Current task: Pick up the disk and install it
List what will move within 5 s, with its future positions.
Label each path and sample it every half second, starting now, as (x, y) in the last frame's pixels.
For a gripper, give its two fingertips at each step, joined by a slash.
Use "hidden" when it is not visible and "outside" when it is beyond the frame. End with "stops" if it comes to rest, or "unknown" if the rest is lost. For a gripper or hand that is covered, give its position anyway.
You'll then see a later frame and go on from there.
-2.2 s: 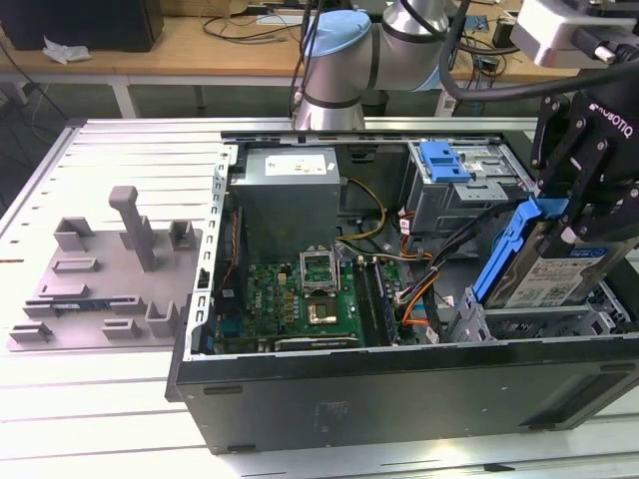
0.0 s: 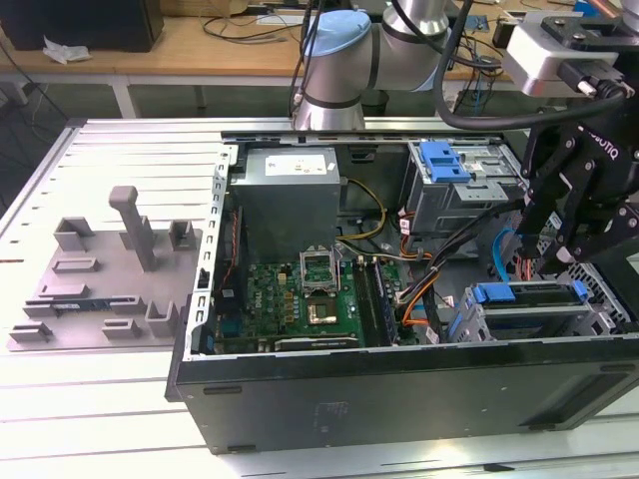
gripper: (527, 231)/(548, 266) (527, 231)/(548, 266) (527, 231)/(548, 266) (527, 231)/(548, 266) (522, 222)/(542, 254) (530, 209)/(551, 239) (560, 203)/(581, 232) (564, 196)/(586, 224) (564, 193)/(586, 219) (570, 197)/(593, 222) (572, 202)/(598, 224)

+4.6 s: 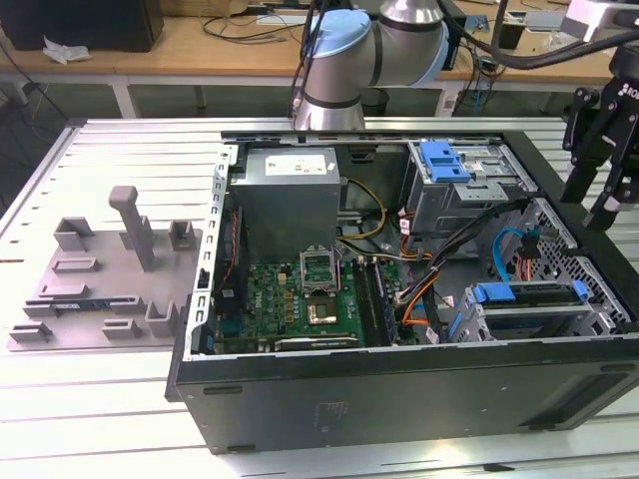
gripper: (571, 198)/(594, 223) (572, 202)/(598, 223) (571, 204)/(598, 223) (568, 207)/(591, 226) (564, 211)/(584, 229) (568, 214)/(589, 231) (566, 214)/(586, 230) (560, 209)/(577, 223) (551, 198)/(568, 208) (548, 205)/(565, 215) (547, 211)/(564, 222)

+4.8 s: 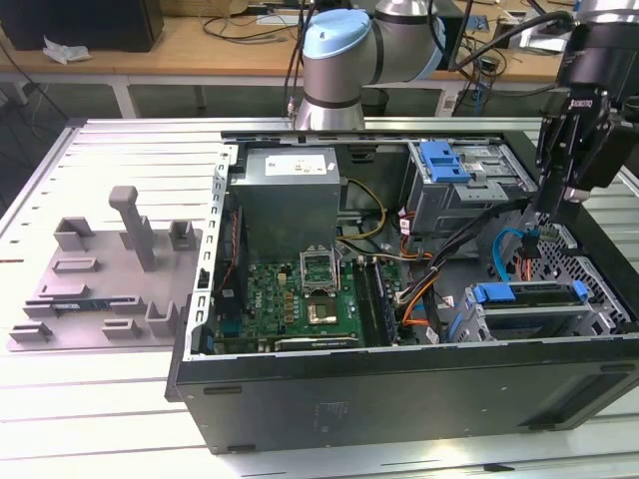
gripper: (546, 209)/(562, 219) (550, 216)/(566, 226) (548, 218)/(565, 229) (548, 222)/(561, 231) (549, 225)/(558, 231) (550, 227)/(556, 232) (548, 229)/(555, 234) (549, 231)/(552, 233) (549, 231)/(551, 233) (549, 231)/(551, 233) (542, 231)/(544, 233)

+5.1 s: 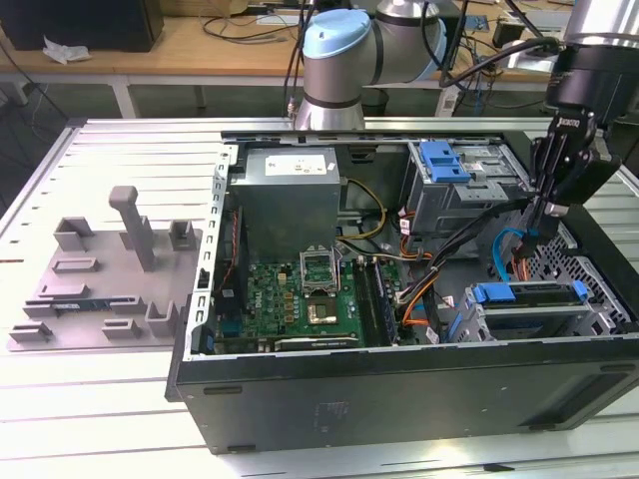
black power cable connector: (538, 235) (539, 236) (540, 237) (541, 238) (542, 241) (544, 243) (548, 246) (550, 251) (552, 256) (553, 261) (554, 266)
gripper: (542, 231)/(544, 233) (543, 227)/(545, 229) (550, 229)/(553, 231) (550, 233)/(553, 235) (550, 235)/(553, 238) (554, 242)/(557, 245) (555, 241)/(558, 244) (553, 237)/(555, 241) (553, 236)/(556, 240) (560, 250)/(563, 255) (562, 257)/(564, 262)

